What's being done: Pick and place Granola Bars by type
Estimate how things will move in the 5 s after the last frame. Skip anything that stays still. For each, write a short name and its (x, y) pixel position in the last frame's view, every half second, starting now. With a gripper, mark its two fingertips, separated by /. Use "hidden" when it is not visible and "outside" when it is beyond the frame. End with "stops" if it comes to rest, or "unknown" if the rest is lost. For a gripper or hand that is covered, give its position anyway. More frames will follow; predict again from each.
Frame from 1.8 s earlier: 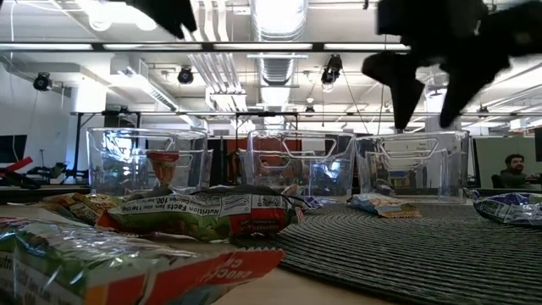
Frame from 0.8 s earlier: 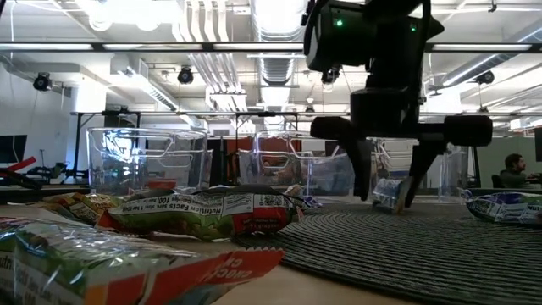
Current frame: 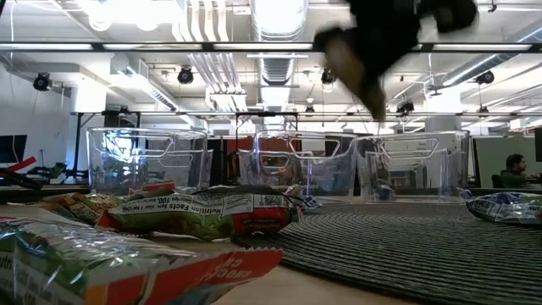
blue and yellow granola bar: (356, 76) (296, 81) (315, 192) stops
yellow and green granola bar: (85, 208) (85, 208) (85, 208) (84, 209) (80, 209) (66, 209) (66, 209) (72, 209) (91, 200) (230, 63) (284, 104)
robot's left gripper: outside outside outside (117, 126)/(141, 112) (87, 199)/(118, 189) (61, 173)/(85, 179) (67, 179)/(84, 187) (58, 226)/(73, 234) (96, 210)/(103, 212) (231, 74)/(238, 68) (273, 110)/(279, 106)
robot's right gripper: (361, 95)/(354, 96) (286, 71)/(291, 79) (293, 40)/(301, 58) (354, 62)/(362, 69) (353, 75)/(362, 82) (353, 79)/(361, 85) (353, 81)/(361, 87) (353, 81)/(361, 87) (354, 82)/(361, 87) (355, 79)/(362, 85) (376, 53)/(384, 61)

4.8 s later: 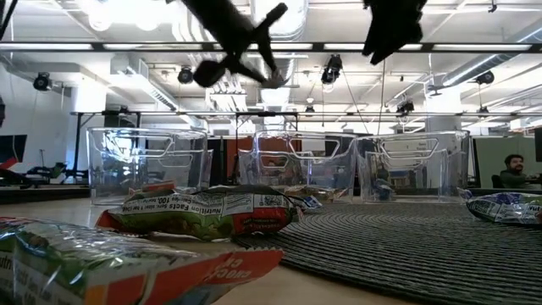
yellow and green granola bar: (274, 80) (299, 140) (320, 188) stops
dark blue granola bar: (511, 208) (511, 208) (511, 208) (511, 208) (511, 208) (505, 197) (471, 132) (437, 91) (413, 160) (398, 187) (396, 187)
green and red granola bar: (201, 213) (201, 213) (201, 213) (201, 213) (201, 213) (195, 213) (185, 213) stops
robot's left gripper: (273, 83)/(279, 78) (284, 123)/(297, 114) (275, 37)/(287, 12) outside outside outside outside outside outside (196, 63)/(206, 46) (210, 139)/(213, 138)
robot's right gripper: (364, 58)/(372, 66) (381, 63)/(389, 71) (407, 88)/(406, 97) (445, 99)/(442, 115) (526, 149)/(527, 168) (527, 225)/(540, 229) (442, 99)/(444, 102) (428, 88)/(432, 90) (388, 106)/(403, 116) (398, 78)/(395, 90) (377, 102)/(370, 109)

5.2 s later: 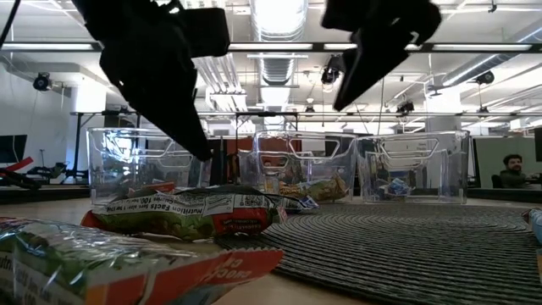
dark blue granola bar: (277, 203) (277, 203) (275, 203) (271, 200) (266, 198) (274, 97) (378, 84) (408, 97) (433, 173) (439, 191) (439, 191)
robot's left gripper: (208, 153)/(209, 154) (138, 129)/(139, 123) (94, 125)/(88, 119) (91, 126)/(86, 121) (95, 124)/(93, 119) (101, 122)/(100, 116) (130, 110)/(139, 103) (129, 122)/(142, 112) (133, 120)/(147, 108) (158, 139)/(174, 130) (195, 160)/(217, 150)
robot's right gripper: (345, 103)/(337, 110) (290, 146)/(282, 149) (249, 196)/(248, 192) (243, 195)/(248, 187) (250, 208)/(254, 202) (258, 101)/(259, 102) (379, 73)/(382, 74) (416, 107)/(419, 107) (395, 89)/(415, 93) (381, 69)/(391, 74) (399, 89)/(410, 92)

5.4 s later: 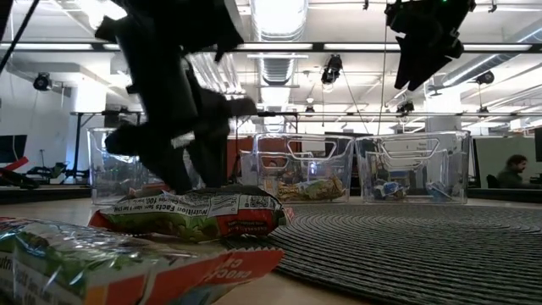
yellow granola bar: hidden hidden hidden (284, 125) (290, 185) (290, 190) stops
blue and yellow granola bar: hidden hidden hidden hidden hidden hidden hidden hidden (535, 258) (427, 60) (347, 70)
green and red granola bar: (192, 214) (192, 214) (192, 214) (192, 214) (192, 214) (192, 214) (192, 214) (192, 214) (194, 213) (202, 212) (204, 212)
robot's left gripper: (194, 196)/(217, 191) (201, 208)/(214, 209) (252, 117)/(259, 112) (287, 106)/(293, 101) (281, 88)/(295, 75) (226, 41)/(237, 17) (205, 23)/outside (183, 3)/outside (165, 2)/outside outside outside
robot's right gripper: (397, 89)/(410, 91) (398, 89)/(409, 91) (398, 89)/(408, 91) (392, 87)/(403, 89) (403, 86)/(404, 90) (506, 95)/(458, 110) outside/(523, 158) outside/(513, 215) outside (440, 54)/(422, 67) (302, 22)/(310, 39)

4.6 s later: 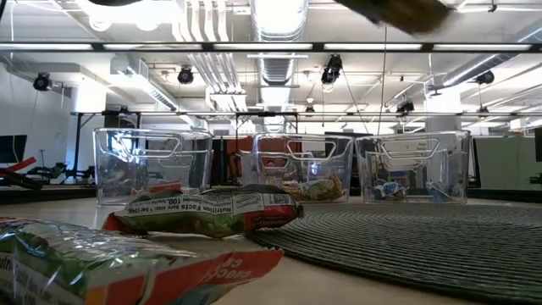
blue and yellow granola bar: (400, 10) (334, 85) (311, 190) stops
green and red granola bar: (204, 212) (204, 212) (204, 212) (204, 212) (204, 212) (204, 212) (204, 212) (204, 212) (189, 145) (173, 74) (178, 91)
robot's left gripper: outside outside (191, 15)/outside (165, 43)/(176, 21) (102, 11)/outside outside (82, 3)/outside (101, 7)/outside (107, 13)/outside (103, 11)/outside (108, 12)/outside
robot's right gripper: (385, 10)/(380, 29) (302, 63)/(312, 76) (289, 106)/(302, 123) (372, 93)/(363, 112) (346, 73)/(331, 96) (280, 124)/(273, 144) (236, 176)/(237, 182) (221, 233)/(227, 227) (204, 207)/(210, 212) (163, 74)/(167, 82) (161, 78)/(169, 95)

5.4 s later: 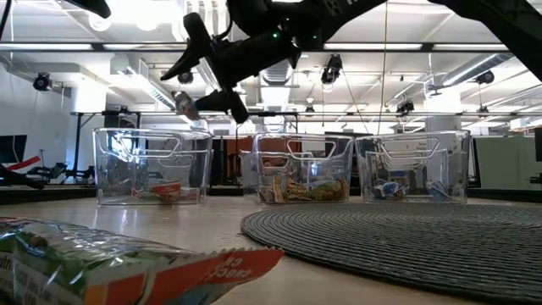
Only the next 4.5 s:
green and red granola bar: (185, 105) (141, 163) (123, 189) (122, 191) (122, 191) (122, 191) (122, 191) hidden hidden hidden
robot's left gripper: (108, 11)/outside (108, 12)/outside (108, 12)/outside (113, 19)/(108, 2) (137, 10)/outside (165, 28)/(142, 1) (147, 78)/(83, 38) (123, 33)/outside (119, 179)/(14, 171) (120, 226)/(20, 241)
robot's right gripper: (164, 78)/(182, 107) (160, 71)/(179, 95) (168, 56)/(192, 76) (267, 68)/(271, 90) (222, 31)/(249, 82) (254, 33)/(276, 67) outside/(391, 26) (432, 6)/(451, 38) (438, 26)/(455, 56) (444, 29)/(457, 58)

